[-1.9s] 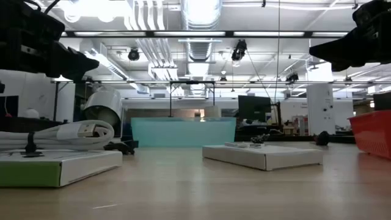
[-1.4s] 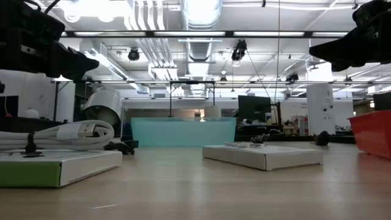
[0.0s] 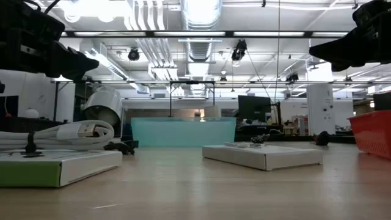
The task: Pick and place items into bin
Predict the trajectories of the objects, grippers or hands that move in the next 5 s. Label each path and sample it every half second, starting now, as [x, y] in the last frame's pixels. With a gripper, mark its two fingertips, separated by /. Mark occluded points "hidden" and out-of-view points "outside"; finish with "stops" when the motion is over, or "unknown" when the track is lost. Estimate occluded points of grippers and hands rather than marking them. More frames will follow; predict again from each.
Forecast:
robot's left gripper: [97, 69]/[96, 68] [97, 69]/[96, 68] [97, 69]/[96, 68] [97, 68]/[96, 68] [97, 69]/[96, 68] [97, 69]/[96, 68] [97, 69]/[96, 68] [97, 68]/[96, 68] [97, 68]/[96, 68] [97, 68]/[96, 68] [99, 58]/[98, 58]

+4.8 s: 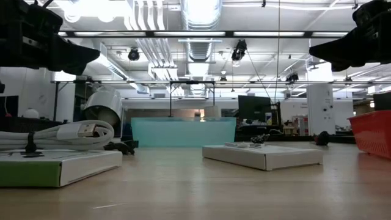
robot's left gripper: [99, 59]/[98, 59] [100, 52]/[99, 52] [100, 39]/[100, 39] [107, 39]/[103, 34] [113, 41]/[110, 36] [117, 42]/[114, 39] stops
robot's right gripper: [308, 51]/[308, 51] [308, 46]/[308, 46] [309, 33]/[309, 34] [304, 35]/[303, 41] [298, 35]/[300, 43] [288, 35]/[295, 40] [294, 54]/[303, 58] [306, 80]/[317, 83] [318, 107]/[331, 108] [320, 122]/[333, 121] [320, 131]/[334, 129]

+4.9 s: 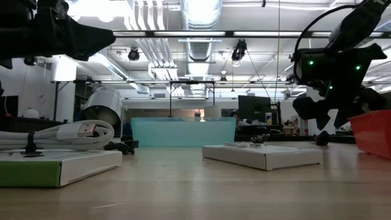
black coiled cable with red tie: [322, 139] [322, 139] [322, 139] [320, 139] [298, 129] [277, 109] [259, 103] [243, 91] [218, 76] [204, 96] [194, 112]
robot's right gripper: [320, 129]/[334, 128] [320, 137]/[334, 134] [316, 139]/[327, 138] [321, 139]/[322, 139] [303, 128]/[303, 128] [280, 106]/[280, 106] [267, 98]/[267, 98] [252, 88]/[252, 88] [229, 75]/[229, 75] [213, 89]/[213, 89] [202, 110]/[202, 110]

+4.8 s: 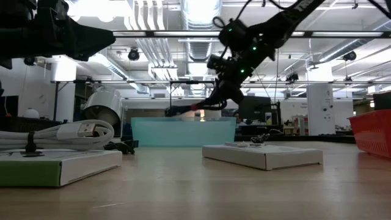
black coiled cable with red tie: [195, 108] [192, 118] [189, 126] [189, 128] hidden hidden hidden hidden hidden hidden hidden
robot's right gripper: [207, 105]/[207, 105] [196, 115]/[196, 115] [200, 119]/[200, 119] [200, 119]/[199, 117] [200, 100]/[200, 99] [225, 103]/[224, 102] [251, 115]/[249, 114] [259, 130]/[253, 128] [256, 136]/[249, 134] [262, 140]/[254, 138] [261, 141]/[256, 139]

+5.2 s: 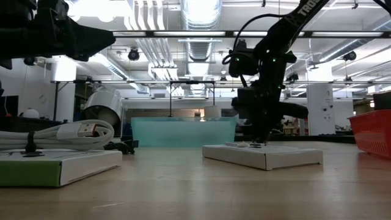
small black bundled cable: [260, 140] [261, 140] [264, 139] [263, 131] [255, 116] [239, 103] [225, 99] [216, 102] [214, 111] [215, 121] [214, 128]
robot's right gripper: [260, 141]/[257, 140] [261, 149]/[260, 148] [256, 138]/[256, 138] [255, 127]/[255, 127] [245, 106]/[245, 106] [231, 93]/[231, 93] [216, 87]/[216, 87] [213, 93]/[213, 93] [215, 104]/[215, 104] [216, 110]/[216, 110] [218, 111]/[215, 108]

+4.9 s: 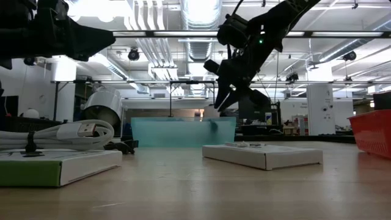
robot's left gripper: [117, 43]/[114, 40] [117, 43]/[114, 40] [117, 43]/[114, 40] [117, 43]/[114, 40] [117, 43]/[114, 40] [124, 53]/[121, 51] [144, 67]/[139, 67] [143, 114]/[134, 115] [122, 130]/[110, 130] [117, 148]/[105, 151] [116, 146]/[111, 148]
robot's right gripper: [218, 111]/[216, 109] [214, 100]/[212, 96] [208, 73]/[206, 74] [214, 77]/[213, 78] [248, 42]/[248, 43] [247, 47]/[247, 47] [246, 47]/[246, 47] [245, 52]/[246, 52] stops

